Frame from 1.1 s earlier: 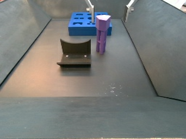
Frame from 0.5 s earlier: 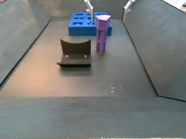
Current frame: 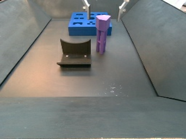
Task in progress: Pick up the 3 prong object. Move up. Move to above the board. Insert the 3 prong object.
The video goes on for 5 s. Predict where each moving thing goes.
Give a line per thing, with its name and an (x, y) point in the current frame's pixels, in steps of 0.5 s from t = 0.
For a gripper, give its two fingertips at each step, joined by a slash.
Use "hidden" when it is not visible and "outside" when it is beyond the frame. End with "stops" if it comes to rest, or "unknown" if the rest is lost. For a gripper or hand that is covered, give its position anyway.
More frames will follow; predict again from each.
purple three-prong object: (102, 33) (102, 33) (102, 33) (102, 33) (102, 32) (102, 32) (102, 26) (102, 16) (101, 9) (100, 3) hidden
gripper: (90, 19)/(115, 21) (90, 21)/(112, 24) (91, 20)/(111, 24) (92, 23)/(112, 28) (97, 25)/(106, 27) (98, 25)/(106, 27) (98, 18)/(107, 20) (96, 2)/(106, 3) outside outside outside

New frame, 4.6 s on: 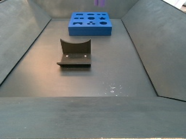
purple three-prong object: (99, 1) hidden hidden hidden (95, 1) (95, 3) (93, 4) (92, 6) (92, 8) (93, 9) (93, 12)
gripper: outside outside outside outside outside outside outside outside outside stops

